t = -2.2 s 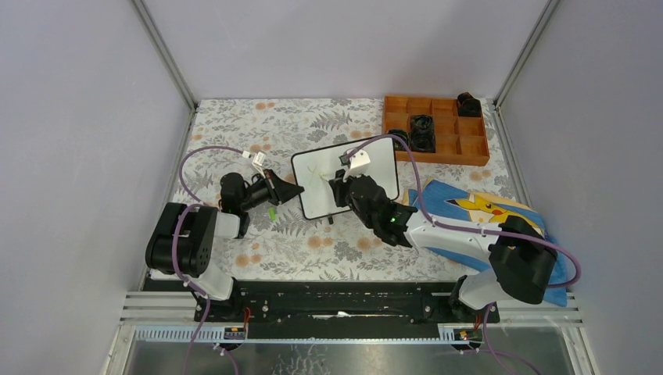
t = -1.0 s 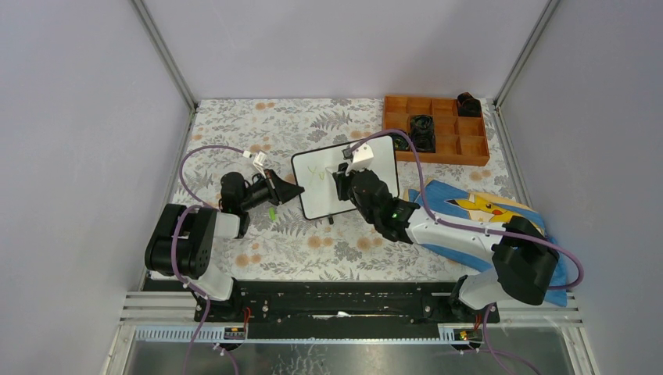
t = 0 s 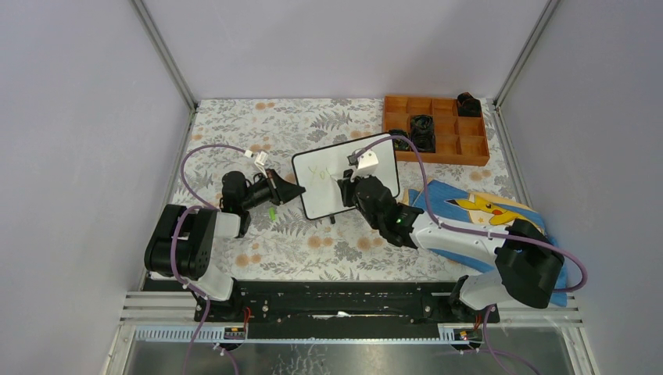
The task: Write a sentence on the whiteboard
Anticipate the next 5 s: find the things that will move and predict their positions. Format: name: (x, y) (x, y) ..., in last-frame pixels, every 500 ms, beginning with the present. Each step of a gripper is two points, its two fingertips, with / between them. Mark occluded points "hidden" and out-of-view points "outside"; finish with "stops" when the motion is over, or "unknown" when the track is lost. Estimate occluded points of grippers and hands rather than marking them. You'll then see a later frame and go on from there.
green marker pen: (342, 183) (344, 183) (346, 181) (344, 176) (341, 173) (343, 175) (345, 178) (349, 182) (365, 169) (362, 168) (358, 166)
robot's right gripper: (341, 180)/(343, 180) (343, 180)/(346, 180) (345, 178)/(348, 177) (342, 172)/(345, 171) (340, 169)/(343, 168) (342, 171)/(345, 170) (344, 175)/(347, 174) (347, 179)/(350, 178) (363, 164)/(366, 164) (360, 164)/(362, 164) (357, 163)/(359, 163)

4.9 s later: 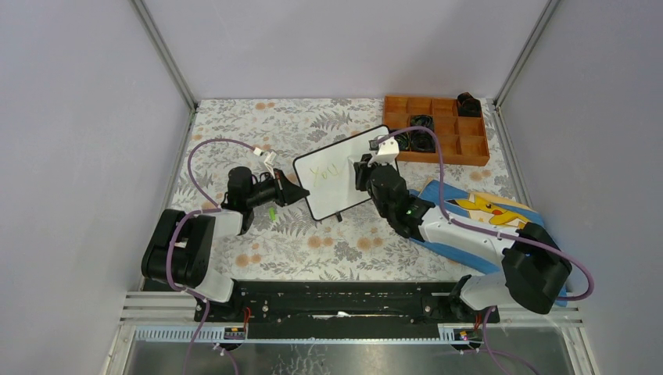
robot's right gripper: (357, 163)/(360, 163) (354, 162)/(357, 162) (352, 168)/(355, 167) (360, 174)/(362, 173) (371, 166)/(374, 166) (365, 163)/(367, 163) (360, 164)/(363, 164) (358, 166)/(361, 166) (364, 169)/(366, 169) (363, 164)/(365, 164) (362, 164)/(365, 163)

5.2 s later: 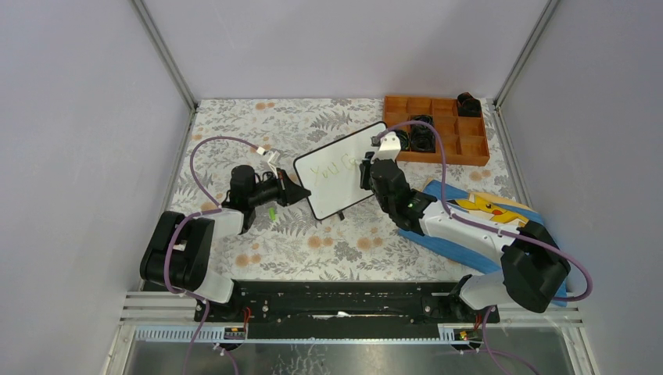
green marker pen: (364, 166) (366, 168) (367, 164) (366, 163) (369, 168) (368, 166) (367, 159) (371, 158) (371, 167) (364, 186) (356, 205)
robot's right gripper: (363, 165)/(365, 165) (366, 166)/(368, 166) (366, 162)/(368, 161) (366, 161)/(368, 161) (368, 166)/(370, 166) (367, 164)/(370, 164) (367, 156)/(369, 156) (370, 155)/(373, 155) (374, 163)/(376, 163) (373, 159)/(376, 159) (353, 203)/(355, 202)

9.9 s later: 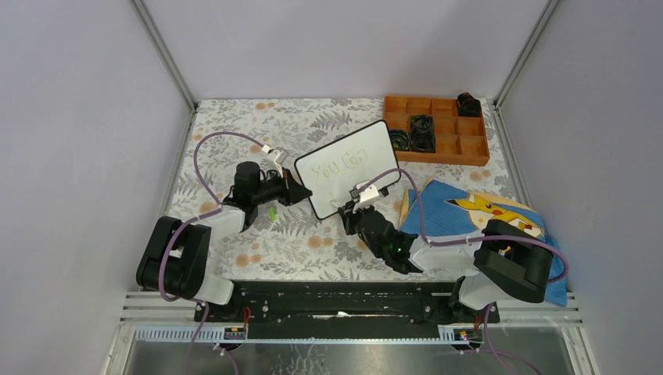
green marker pen: (342, 210) (343, 212) (344, 212) (349, 209) (352, 207) (352, 207) (352, 209) (351, 210) (354, 206) (353, 202) (349, 202)
robot's right gripper: (341, 207)/(343, 206) (341, 210)/(343, 209) (344, 210)/(346, 209) (345, 204)/(347, 203) (350, 200)/(352, 199) (348, 203)/(350, 202) (348, 204)/(350, 203) (350, 205)/(352, 204) (353, 201)/(355, 201) (350, 196)/(352, 195) (347, 198)/(349, 197)

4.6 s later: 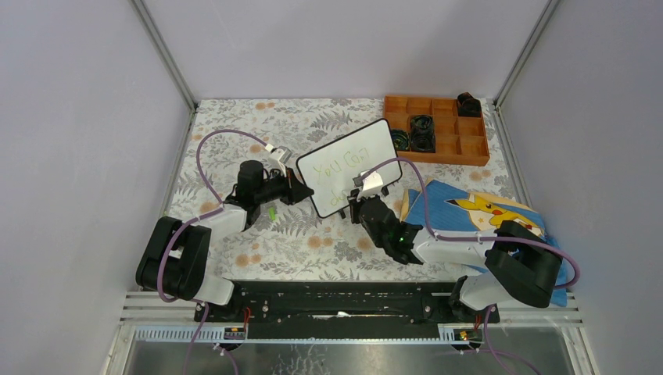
green marker pen: (352, 201) (348, 203) (355, 198) (363, 193) (364, 192) (362, 191) (365, 196) (367, 197) (368, 195) (365, 196) (363, 197)
robot's right gripper: (350, 196)/(352, 195) (346, 199)/(348, 198) (350, 205)/(352, 204) (367, 188)/(369, 188) (361, 188)/(363, 188) (359, 187)/(362, 187) (362, 193)/(365, 192) (364, 195)/(367, 195) (369, 192)/(371, 192) (361, 193)/(364, 193) (361, 194)/(363, 194)

